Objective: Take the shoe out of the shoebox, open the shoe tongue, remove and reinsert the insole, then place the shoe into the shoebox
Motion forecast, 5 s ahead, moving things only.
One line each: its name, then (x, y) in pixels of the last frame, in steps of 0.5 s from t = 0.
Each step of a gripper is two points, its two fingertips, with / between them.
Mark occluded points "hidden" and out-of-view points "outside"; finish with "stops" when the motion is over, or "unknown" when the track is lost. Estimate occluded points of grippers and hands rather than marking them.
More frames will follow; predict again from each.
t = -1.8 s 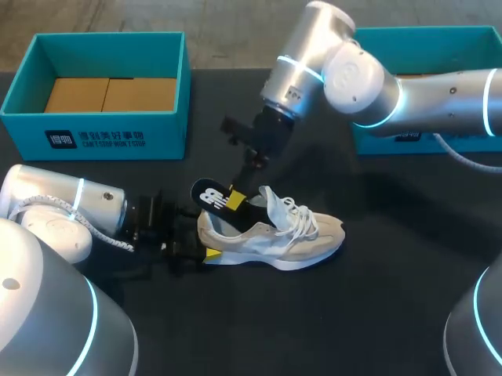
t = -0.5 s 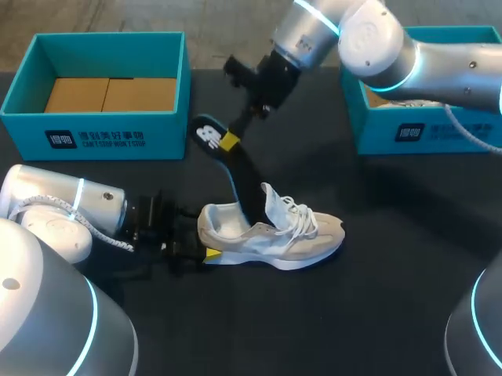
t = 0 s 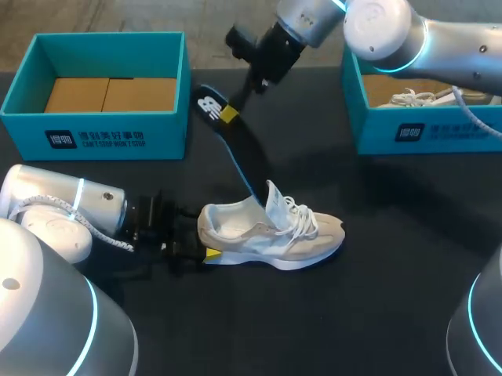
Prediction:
black and blue insole: (240, 149) (253, 130) (254, 111) (256, 91) (257, 72) (273, 74) (288, 76) (298, 80) (300, 88) (307, 89) (318, 85)
robot's right gripper: (224, 119)/(224, 118) (226, 110)/(226, 109) (221, 91)/(221, 90) (233, 56)/(233, 56) (247, 38)/(247, 38) (261, 31)/(261, 31) (279, 27)/(279, 27) (295, 36)/(296, 36) (292, 44)/(292, 45) (292, 45)/(292, 45) (308, 30)/(308, 30)

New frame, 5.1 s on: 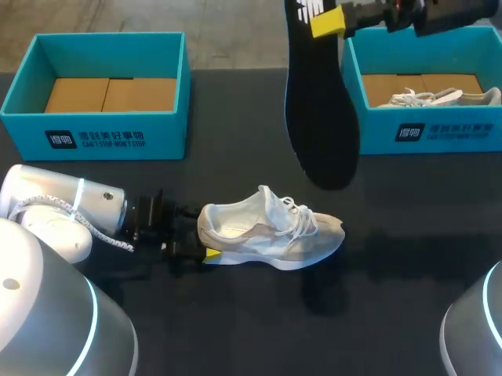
black and blue insole: (320, 85) (322, 114) (321, 125) stops
robot's left gripper: (219, 223)/(220, 252) (219, 223)/(220, 252) (219, 223)/(220, 252) (219, 222)/(219, 253) (215, 217)/(214, 249) (207, 215)/(203, 246) (207, 212)/(202, 243) (204, 211)/(202, 243) (207, 202)/(205, 236) (209, 198)/(206, 233) (210, 198)/(208, 233)
robot's right gripper: (312, 31)/(312, 31) (316, 62)/(316, 63) (314, 75)/(314, 75) stops

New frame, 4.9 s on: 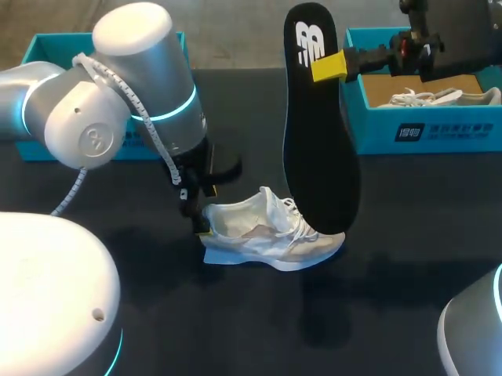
white and beige sneaker: (271, 235) (271, 235) (271, 235) (271, 235) (271, 235) (269, 234) (260, 228) (247, 216) (249, 207) (256, 204) (259, 207)
robot's left gripper: (210, 198)/(208, 233) (212, 196)/(210, 231) (230, 188)/(228, 221) (251, 190)/(249, 220) (261, 197)/(259, 223) (262, 210)/(261, 216) (252, 209)/(251, 210) (247, 197)/(246, 198) (255, 191)/(253, 191) (269, 191)/(267, 191) (272, 197)/(270, 196)

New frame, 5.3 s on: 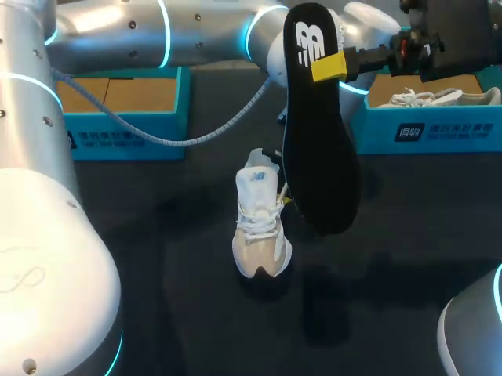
white and beige sneaker: (261, 215) (263, 224) stops
black and blue insole: (321, 124) (321, 124) (321, 124) (321, 124) (321, 124) (321, 124) (320, 120) (317, 102) (310, 82) (299, 69) (278, 73)
robot's left gripper: (274, 206)/(273, 205) (279, 217)/(277, 216) (298, 214)/(273, 208) (302, 184)/(261, 181) (287, 171)/(242, 172) (267, 165)/(220, 173) (264, 164)/(219, 177) (260, 142)/(217, 162) (242, 116)/(204, 143) (222, 87)/(193, 121) (209, 78)/(192, 116)
robot's right gripper: (312, 74)/(312, 75) (312, 74)/(312, 75) (312, 74)/(312, 75) (312, 74)/(312, 75) (312, 74)/(312, 75) (312, 74)/(312, 75) (312, 74)/(312, 75) (318, 60)/(318, 60) (309, 20)/(309, 21) (298, 7)/(298, 8) (283, 16)/(283, 17)

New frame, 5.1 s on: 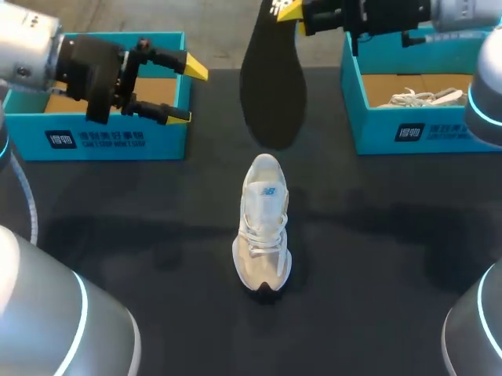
black and blue insole: (274, 74) (249, 86) (230, 97) (219, 102) (214, 101) (208, 99) (203, 96) (201, 93) (199, 91) (194, 87) (190, 83)
robot's left gripper: (205, 78)/(190, 116) (193, 73)/(191, 113) (199, 71)/(204, 110) (208, 80)/(212, 105) (211, 92)/(211, 95) (208, 90)/(208, 92) (199, 87)/(199, 89) (196, 83)/(196, 85) (194, 80)/(195, 83) (187, 81)/(187, 85) (183, 80)/(183, 83)
robot's right gripper: (277, 20)/(277, 21) (254, 40)/(255, 41) (235, 54)/(235, 55) (225, 56)/(226, 57) (221, 60)/(222, 61) (225, 51)/(232, 83) (253, 51)/(259, 95) (284, 56)/(288, 99) (290, 57)/(293, 100) stops

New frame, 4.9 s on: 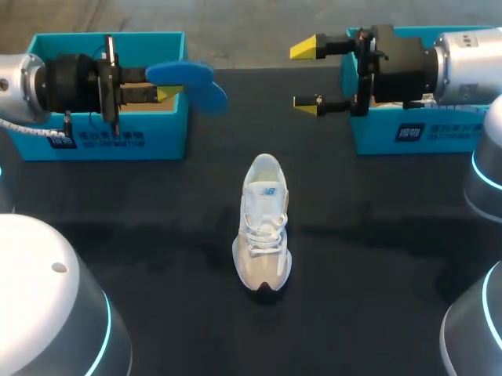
black and blue insole: (191, 85) (190, 77) (194, 77) (199, 88) (204, 98) (209, 105) (213, 112) (219, 111) stops
robot's left gripper: (182, 81)/(182, 84) (183, 76)/(183, 79) (188, 78)/(187, 80) (194, 82)/(193, 82) (197, 87)/(196, 84) (205, 92)/(204, 89) (208, 93)/(207, 90) (213, 91)/(212, 88) stops
robot's right gripper: (290, 57)/(294, 100) (290, 57)/(294, 100) (290, 57)/(294, 100) (290, 57)/(294, 100) (290, 57)/(294, 100) (269, 51)/(286, 94) (247, 31)/(276, 73) (221, 24)/(264, 61) (199, 27)/(252, 56) (196, 36)/(256, 54) (187, 45)/(248, 55)

